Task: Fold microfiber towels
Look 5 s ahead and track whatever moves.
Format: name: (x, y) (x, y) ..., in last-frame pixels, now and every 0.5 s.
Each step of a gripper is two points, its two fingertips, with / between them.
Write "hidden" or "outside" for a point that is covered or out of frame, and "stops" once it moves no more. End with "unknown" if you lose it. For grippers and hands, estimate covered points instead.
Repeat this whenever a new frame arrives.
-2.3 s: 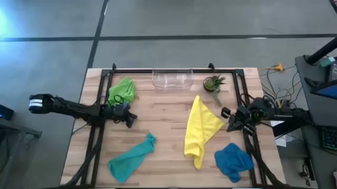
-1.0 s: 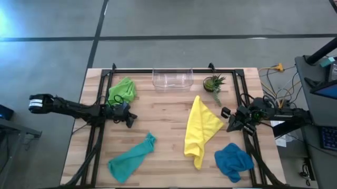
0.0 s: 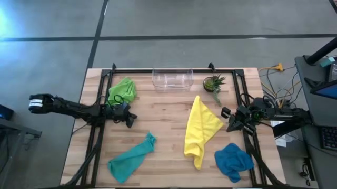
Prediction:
robot's left gripper: (137, 117)/(137, 117) (137, 117)/(137, 117) (137, 117)/(137, 117) (144, 103)/(144, 103) (138, 93)/(138, 93) (152, 120)/(152, 120) (146, 146)/(146, 146) (162, 135)/(162, 135) (171, 110)/(171, 110) (176, 106)/(176, 106) (181, 121)/(181, 121)
robot's right gripper: (226, 131)/(226, 131) (216, 111)/(216, 111) (220, 89)/(220, 89) (233, 81)/(233, 81) (226, 70)/(226, 70) (202, 85)/(202, 85) (202, 91)/(202, 91) (210, 113)/(210, 113) (211, 112)/(211, 112) stops

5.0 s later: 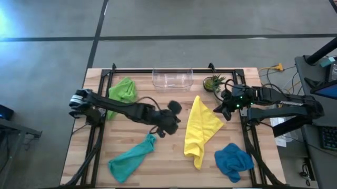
yellow microfiber towel: (201, 129) (201, 129) (201, 129) (201, 129) (201, 129) (201, 129) (201, 129) (201, 129) (204, 129) (195, 123) (185, 106)
robot's left gripper: (181, 121)/(181, 121) (191, 138)/(191, 138) (204, 157)/(204, 157) (201, 171)/(201, 171) (200, 164)/(198, 169) (200, 164)/(196, 171) (200, 160)/(196, 166) (199, 165)/(198, 165) (211, 144)/(211, 144) (198, 101)/(198, 101) (189, 81)/(189, 81)
robot's right gripper: (213, 111)/(213, 111) (216, 99)/(216, 99) (217, 104)/(217, 104) (221, 113)/(221, 113) (226, 113)/(226, 113) (227, 113)/(227, 113) (227, 113)/(227, 113) (227, 113)/(227, 113) (226, 113)/(226, 113) (227, 98)/(227, 98) (206, 108)/(205, 105)

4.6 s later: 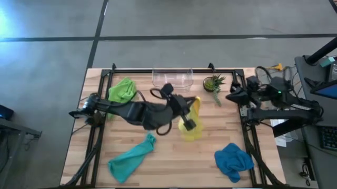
yellow microfiber towel: (191, 121) (184, 102) (180, 92) (179, 78) (175, 85) (179, 79) stops
robot's left gripper: (197, 96)/(197, 96) (187, 77)/(187, 77) (183, 60)/(183, 60) (176, 49)/(176, 49) (177, 48)/(177, 48) (177, 48)/(177, 48) (176, 47)/(176, 47) (176, 45)/(176, 45) (176, 44)/(176, 44) (176, 43)/(176, 43) (170, 43)/(170, 43)
robot's right gripper: (223, 98)/(222, 98) (204, 112)/(201, 108) (195, 122)/(194, 114) (192, 109)/(195, 103) (181, 114)/(184, 107) (177, 112)/(180, 106) (180, 105)/(184, 99) (181, 104)/(184, 98) (180, 105)/(183, 99) (179, 102)/(181, 99) (197, 95)/(197, 95)

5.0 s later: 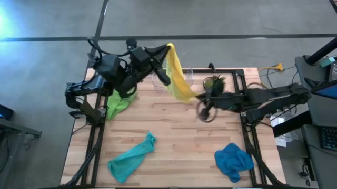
yellow microfiber towel: (178, 77) (191, 87) (192, 96) (194, 104) (190, 117) (187, 111) (193, 129) (194, 134) (194, 134) (187, 145) (195, 148)
robot's left gripper: (170, 43)/(170, 43) (175, 65)/(175, 65) (169, 82)/(169, 82) (165, 102)/(165, 102) (157, 112)/(157, 112) (160, 104)/(160, 104) (165, 140)/(165, 140) (166, 125)/(166, 125) (160, 96)/(160, 96) (162, 136)/(162, 136) (164, 128)/(164, 128)
robot's right gripper: (197, 95)/(197, 95) (227, 79)/(227, 79) (232, 81)/(232, 81) (232, 88)/(232, 88) (231, 104)/(231, 104) (224, 102)/(224, 102) (226, 139)/(226, 139) (226, 126)/(226, 126) (229, 108)/(229, 108) (232, 145)/(232, 145) (227, 128)/(227, 128)

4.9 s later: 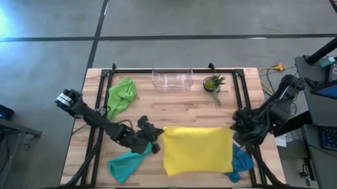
yellow microfiber towel: (197, 150) (187, 140) (184, 132) (181, 126) stops
teal microfiber towel: (131, 160) (131, 160) (131, 160) (131, 160) (131, 160) (130, 161) (125, 166) (125, 166) (120, 163) (115, 162) (115, 162)
robot's left gripper: (164, 129)/(164, 129) (159, 118)/(159, 118) (153, 108)/(153, 108) (151, 101)/(154, 103) (146, 108)/(149, 114) (141, 148)/(142, 151) (128, 159)/(128, 160) (136, 158)/(136, 158) (110, 147)/(110, 147) (107, 145)/(108, 147) (121, 134)/(120, 143)
robot's right gripper: (229, 128)/(229, 128) (216, 123)/(216, 123) (213, 111)/(213, 111) (210, 104)/(212, 102) (207, 116)/(209, 113) (209, 123)/(210, 119) (214, 134)/(213, 130) (215, 145)/(213, 141) (212, 148)/(210, 143) stops

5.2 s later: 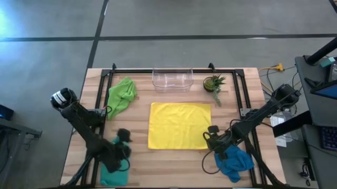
yellow microfiber towel: (181, 126) (181, 126) (181, 126) (181, 126) (181, 126) (181, 126) (181, 126) (180, 126) (180, 130) (180, 135) (180, 135)
robot's left gripper: (134, 142)/(130, 150) (150, 141)/(144, 148) (154, 140)/(149, 147) (154, 143)/(152, 146) (153, 145)/(152, 145) (152, 146)/(152, 146) (152, 146)/(152, 146) (151, 148)/(151, 148) (149, 152)/(149, 152) (149, 159)/(149, 159) (149, 151)/(149, 151)
robot's right gripper: (210, 149)/(208, 144) (206, 151)/(205, 146) (209, 152)/(208, 147) (213, 153)/(212, 148) (214, 152)/(213, 148) (214, 153)/(212, 147) (212, 149)/(210, 142) (211, 146)/(210, 146) (212, 148)/(212, 148) (213, 153)/(213, 153) (211, 146)/(211, 146)

